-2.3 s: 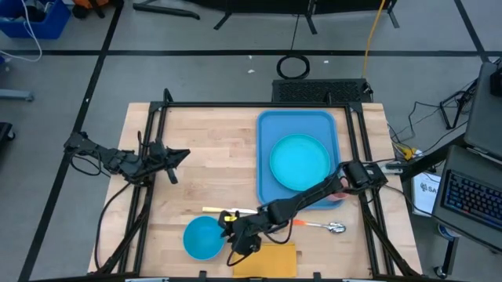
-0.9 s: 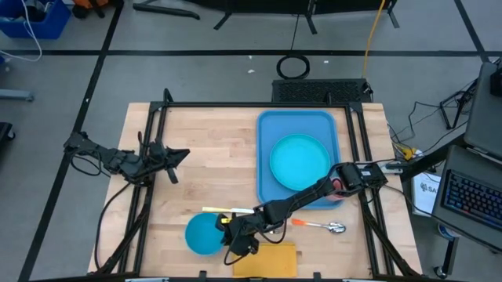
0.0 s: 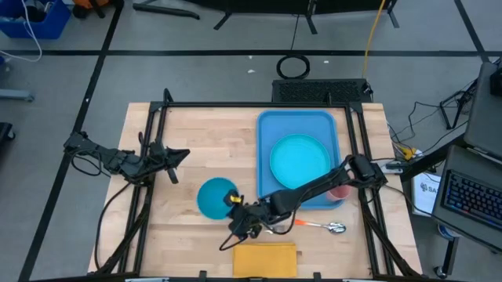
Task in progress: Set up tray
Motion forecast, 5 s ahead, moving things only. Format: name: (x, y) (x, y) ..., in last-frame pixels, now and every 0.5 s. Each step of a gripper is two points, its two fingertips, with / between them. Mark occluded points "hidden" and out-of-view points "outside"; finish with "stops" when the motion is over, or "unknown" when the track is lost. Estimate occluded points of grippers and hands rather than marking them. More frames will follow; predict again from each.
blue bowl: (218, 198) (235, 170) (261, 154) (286, 138) (294, 149) (299, 154) stops
robot's right gripper: (227, 215)/(227, 214) (241, 189)/(241, 189) (264, 162)/(264, 162) (278, 153)/(278, 153) (285, 162)/(285, 162) (289, 165)/(289, 165) (291, 169)/(291, 169) (290, 172)/(291, 171) (288, 172)/(289, 171) (287, 172)/(289, 169) (277, 171)/(278, 168)

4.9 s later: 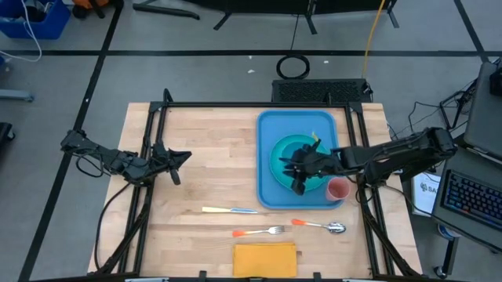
robot's right gripper: (283, 172)/(284, 168) (271, 177)/(271, 172) (271, 178)/(271, 173) (269, 180)/(269, 175) (269, 179)/(269, 174) (271, 185)/(271, 180) (271, 189)/(271, 184) (268, 196)/(268, 191) (279, 214)/(280, 209) (284, 232)/(284, 227) (286, 232)/(286, 228)

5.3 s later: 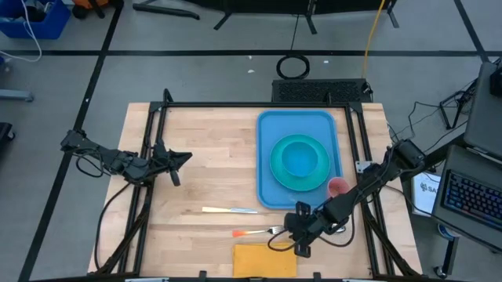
yellow napkin: (265, 260) (265, 260) (265, 260) (265, 260) (265, 260) (264, 261) (262, 261) (261, 259) (263, 243) (261, 229) (258, 219)
robot's right gripper: (289, 237)/(289, 232) (289, 245)/(289, 240) (292, 251)/(293, 246) (292, 253)/(294, 245) (290, 257)/(292, 246) (288, 254)/(290, 247) (286, 249)/(286, 249) (286, 246)/(286, 246) (285, 235)/(285, 235) (282, 223)/(282, 223) (277, 206)/(277, 206)

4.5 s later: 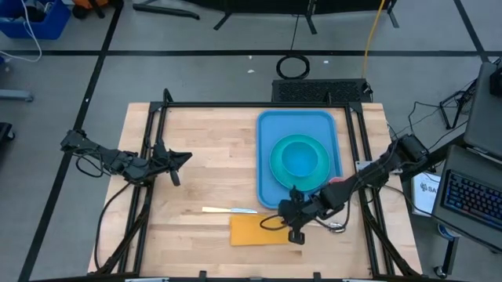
yellow napkin: (261, 229) (258, 219) (253, 205) (253, 184) (254, 163) (257, 144) (265, 133) (274, 123) (285, 117) (296, 114) (300, 114)
robot's right gripper: (282, 223)/(282, 223) (277, 206)/(277, 206) (270, 189)/(270, 189) (266, 173)/(266, 173) (264, 154)/(264, 154) (267, 132)/(267, 132) (278, 118)/(278, 118) (288, 112)/(288, 112) (302, 110)/(302, 110) (315, 107)/(315, 107) (320, 106)/(320, 105)

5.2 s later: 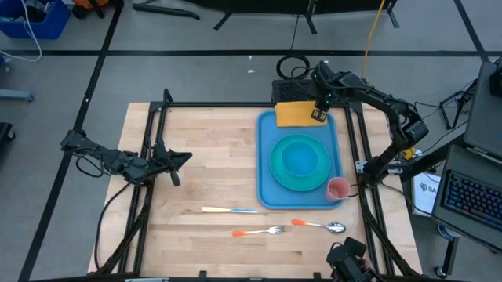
robot's right gripper: (318, 106)/(320, 103) (302, 107)/(304, 104) (278, 115)/(278, 114) (281, 114)/(281, 114) (280, 117)/(280, 117) (282, 122)/(282, 122) (280, 128)/(280, 128) (276, 130)/(276, 130) (278, 120)/(278, 120) (293, 116)/(293, 116) (305, 116)/(305, 116)

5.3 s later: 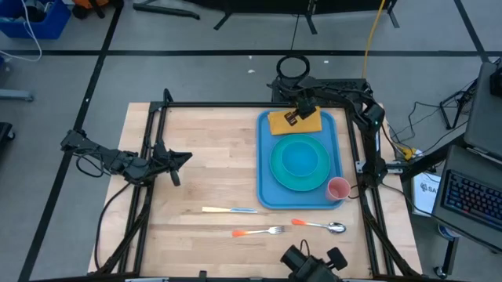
robot's right gripper: (309, 116)/(309, 116) (314, 120)/(314, 120) (313, 125)/(313, 125) (318, 130)/(318, 130) (318, 126)/(318, 126) (309, 114)/(309, 114) (310, 119)/(310, 119) (313, 125)/(313, 125) (314, 126)/(314, 126) (313, 123)/(313, 123) (305, 117)/(307, 116)

